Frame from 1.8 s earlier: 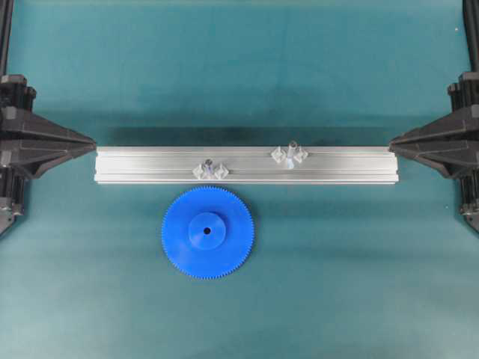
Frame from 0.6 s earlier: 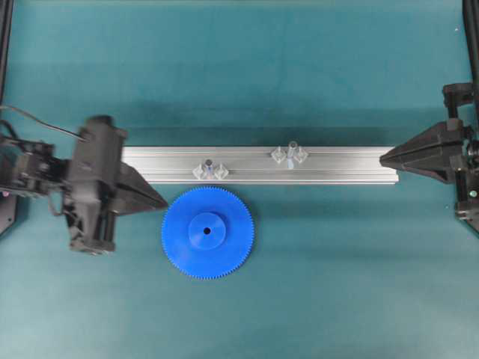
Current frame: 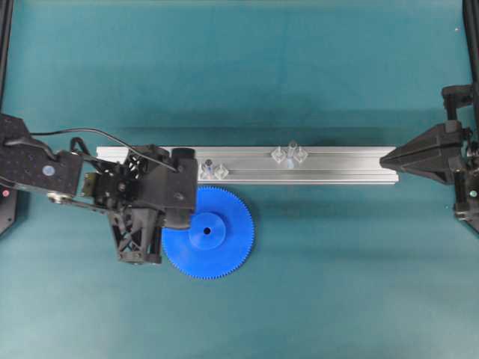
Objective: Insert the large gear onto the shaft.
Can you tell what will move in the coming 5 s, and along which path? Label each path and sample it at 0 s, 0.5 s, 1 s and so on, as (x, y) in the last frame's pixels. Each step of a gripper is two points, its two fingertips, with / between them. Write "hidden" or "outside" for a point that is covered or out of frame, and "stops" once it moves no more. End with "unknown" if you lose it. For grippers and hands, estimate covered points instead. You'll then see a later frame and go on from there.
left gripper: (166, 190)/(160, 233) (190, 199)/(183, 244) (203, 205)/(195, 250) (206, 206)/(198, 251) (208, 207)/(200, 252) (210, 208)/(201, 253) (211, 210)/(202, 255) (211, 210)/(202, 255) (210, 210)/(202, 255) (210, 214)/(203, 251) (209, 215)/(203, 249)
right gripper: (380, 160)/(380, 164) (381, 162)/(381, 166) (382, 161)/(382, 165) (385, 160)/(385, 164) (388, 159)/(388, 163) (392, 158)/(392, 162) stops

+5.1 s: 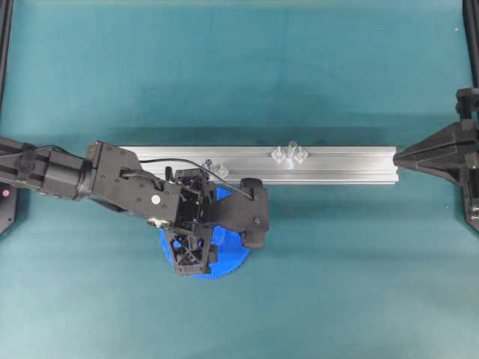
large blue gear: (206, 233) (210, 227) (226, 208) (245, 183) (264, 159) (280, 139) (284, 136) (290, 137) (294, 138) stops
left gripper: (209, 215)/(203, 249) (212, 208)/(206, 245) (228, 187)/(223, 226) (246, 162)/(244, 201) (265, 137)/(265, 176) (280, 116)/(282, 156) (283, 115)/(285, 153) (289, 116)/(291, 152) (293, 118)/(295, 153) stops
right gripper: (394, 157)/(394, 161) (394, 156)/(394, 160) (394, 153)/(394, 157) (394, 152)/(394, 156) (394, 152)/(394, 155) (395, 151)/(395, 154) (396, 149)/(396, 153) stops

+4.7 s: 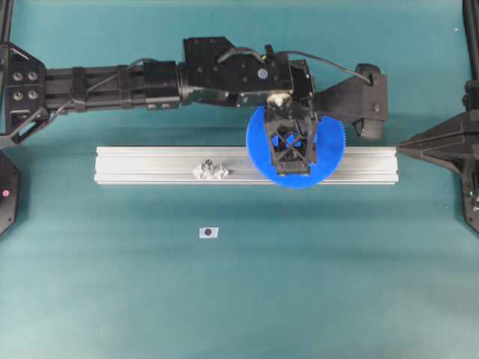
large blue gear: (296, 139) (294, 141) (293, 143) (292, 143) (292, 142) (292, 145) (291, 150) stops
left gripper: (295, 119)/(297, 154) (293, 121)/(296, 156) (291, 123)/(295, 158) (291, 123)/(294, 158) (291, 122)/(294, 157) (291, 124)/(293, 159) (291, 129)/(292, 164) (290, 128)/(292, 168) (290, 125)/(292, 168) (293, 119)/(295, 165) (294, 109)/(298, 157)

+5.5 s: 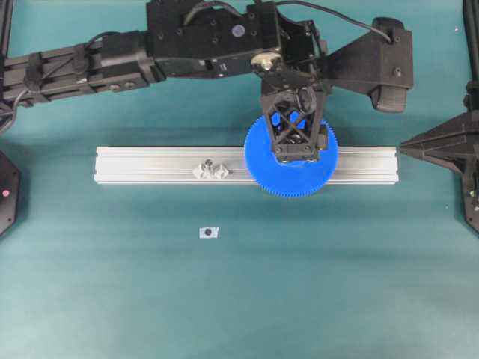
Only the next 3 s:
left gripper: (295, 99)/(301, 148) (278, 93)/(285, 144) (264, 90)/(272, 141) (264, 109)/(272, 159) (267, 119)/(274, 167) stops

